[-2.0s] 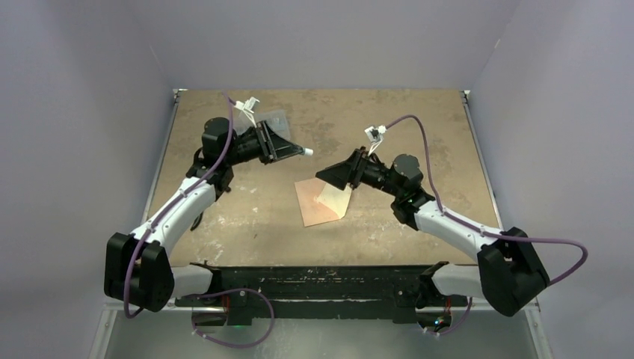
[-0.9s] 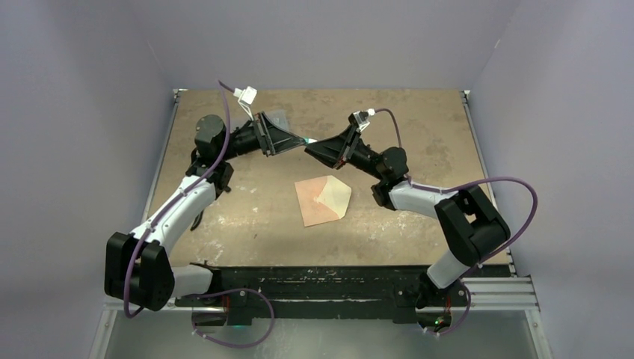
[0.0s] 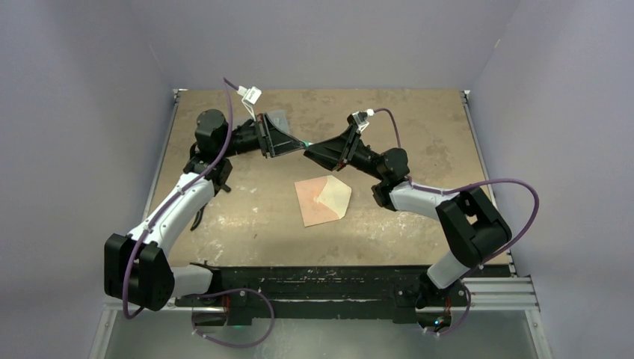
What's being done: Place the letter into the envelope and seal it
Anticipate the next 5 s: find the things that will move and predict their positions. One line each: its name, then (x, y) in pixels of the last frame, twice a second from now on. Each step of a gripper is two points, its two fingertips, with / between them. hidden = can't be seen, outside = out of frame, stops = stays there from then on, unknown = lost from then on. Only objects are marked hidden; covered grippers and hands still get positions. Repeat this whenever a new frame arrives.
green and white glue stick: (298, 143) (298, 144) (298, 144) (298, 145) (298, 146) (300, 149) (281, 134) (280, 143) (289, 162) (292, 168) (293, 169)
small white cap: (311, 145) (311, 146) (310, 147) (310, 150) (310, 151) (311, 153) (327, 157) hidden hidden (375, 174) (375, 174)
robot's left gripper: (303, 143)/(304, 144) (303, 144)/(304, 145) (301, 144)/(303, 145) (301, 144)/(303, 146) (301, 145)/(302, 147) (301, 146)/(302, 147) (274, 127)/(275, 127) (276, 139)/(278, 138) (290, 165)/(293, 164) (293, 168)/(296, 167) (294, 169)/(297, 168)
robot's right gripper: (308, 147)/(304, 152) (307, 149)/(304, 152) (308, 148)/(305, 152) (307, 149)/(305, 152) (308, 147)/(304, 151) (308, 151)/(307, 152) (334, 152)/(333, 154) (344, 123)/(347, 124) (374, 173)/(377, 173) (372, 175)/(378, 175) (365, 174)/(381, 172)

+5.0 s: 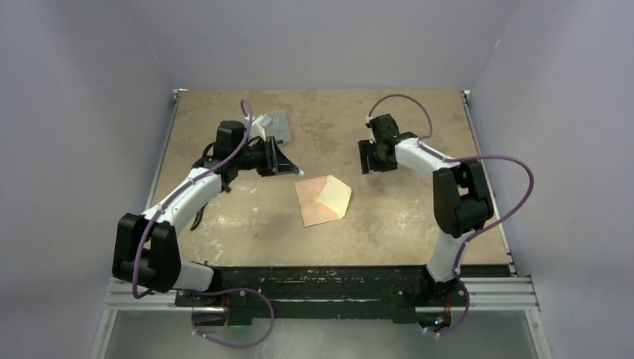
green and white glue stick: (293, 170) (301, 174) (303, 177) (298, 172) (293, 157) (287, 149) (285, 148) (291, 155) stops
robot's left gripper: (294, 169)/(297, 169) (302, 174)/(304, 174) (304, 177)/(306, 177) (303, 173)/(305, 173) (299, 153)/(302, 153) (294, 146)/(297, 146) (293, 144)/(296, 144) (296, 149)/(299, 152) (298, 157)/(301, 160) (298, 153)/(301, 156) (300, 157)/(302, 161)
robot's right gripper: (365, 171)/(382, 169) (329, 165)/(344, 148) (304, 191)/(310, 174) (299, 178)/(299, 176) (294, 162)/(296, 159) (285, 158)/(287, 157) (281, 160)/(286, 157) (287, 155)/(301, 145) (285, 139)/(297, 134) (285, 144)/(295, 138) (288, 148)/(291, 145)

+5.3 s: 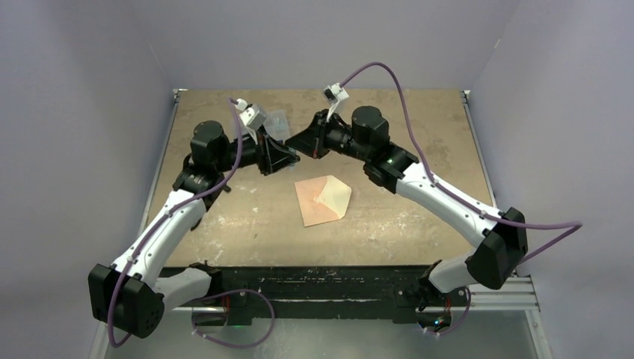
green and white glue stick: (292, 156) (293, 147) (298, 158) (300, 173) (295, 162) (291, 147) (298, 156) (299, 160) (299, 163) (296, 160) (292, 153)
robot's left gripper: (297, 152)/(300, 156) (289, 135)/(292, 141) (304, 159)/(305, 165) (306, 176)/(305, 181) (301, 157)/(301, 164) (297, 142)/(298, 149) (303, 155)/(304, 161) (305, 161)/(305, 167) (304, 164)/(304, 170) (304, 161)/(305, 166) (295, 149)/(297, 156)
robot's right gripper: (288, 141)/(289, 141) (291, 129)/(293, 130) (306, 161)/(321, 142) (305, 172)/(306, 170) (302, 155)/(303, 154) (292, 130)/(306, 142) (300, 164)/(310, 146) (300, 166)/(305, 157) (300, 158)/(303, 154) (305, 156)/(306, 156) (298, 151)/(299, 152)

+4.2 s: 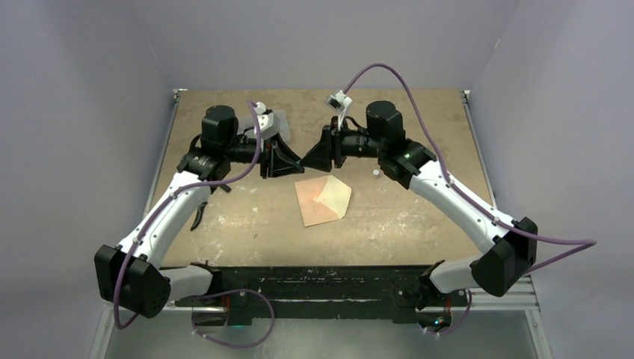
green and white glue stick: (298, 164) (294, 157) (293, 149) (297, 146) (300, 153) (294, 152) (290, 143) (300, 147) (304, 150) (304, 151) (298, 154)
robot's left gripper: (304, 163)/(305, 168) (302, 157)/(303, 163) (294, 141)/(296, 147) (302, 146)/(304, 151) (305, 154)/(306, 159) (301, 152)/(302, 158) (294, 140)/(296, 147) (304, 149)/(306, 153) stops
robot's right gripper: (301, 160)/(307, 154) (304, 154)/(305, 154) (295, 142)/(305, 152) (306, 154)/(318, 142) (306, 152)/(311, 148) (305, 151)/(306, 151) (298, 139)/(305, 151) (311, 134)/(324, 139) (309, 141)/(319, 147) (311, 144)/(314, 145) (311, 149)/(312, 149)

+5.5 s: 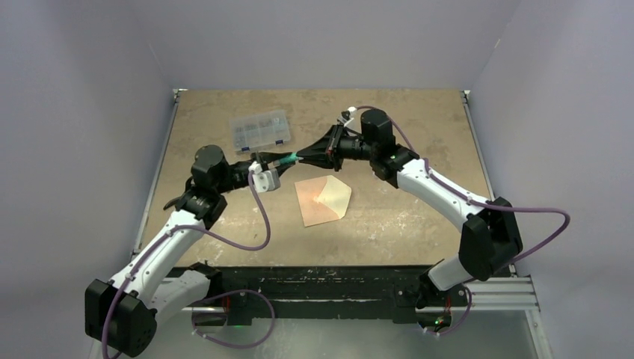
green and white glue stick: (288, 160) (297, 152) (304, 161) (303, 161) (296, 158) (294, 154) (291, 153) (290, 155) (292, 150) (295, 141) (295, 145)
robot's left gripper: (292, 153)/(294, 160) (299, 150)/(301, 155) (307, 159)/(308, 163) (307, 161)/(307, 165) (299, 154)/(301, 160) (300, 148)/(302, 155) (290, 145)/(297, 159) (289, 152)/(293, 162) (293, 153)/(295, 157) (294, 147)/(297, 151) (295, 148)/(297, 153)
robot's right gripper: (300, 155)/(300, 156) (310, 143)/(322, 140) (313, 161)/(317, 156) (312, 157)/(312, 157) (305, 152)/(312, 156) (301, 148)/(303, 150) (301, 147)/(302, 148) (302, 149)/(303, 150) (301, 143)/(304, 145) (293, 145)/(297, 148) (291, 143)/(293, 145)

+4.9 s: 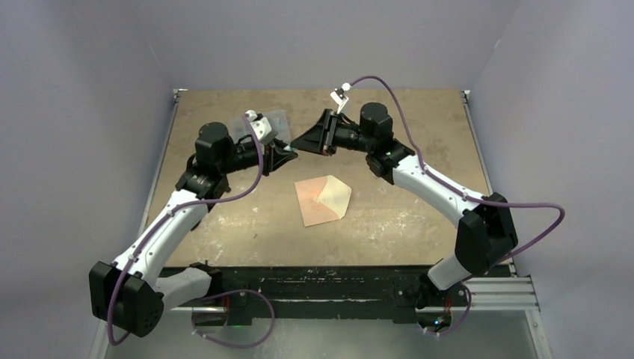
green and white glue stick: (295, 146) (296, 143) (319, 147) (319, 174) hidden hidden hidden hidden hidden hidden hidden
robot's left gripper: (295, 148)/(297, 153) (285, 136)/(299, 156) (270, 133)/(293, 154) (290, 170)/(293, 170) (308, 185)/(309, 185) (306, 191)/(306, 190) (306, 189)/(307, 189) (306, 190)/(307, 189) (303, 189)/(304, 189) stops
robot's right gripper: (291, 144)/(294, 145) (293, 140)/(295, 141) (319, 142)/(323, 143) (312, 177)/(317, 176) (316, 203)/(321, 202) (312, 199)/(317, 198) (309, 196)/(314, 195) (309, 192)/(314, 191) (309, 190)/(314, 189) (306, 186)/(310, 185) (310, 189)/(315, 189)

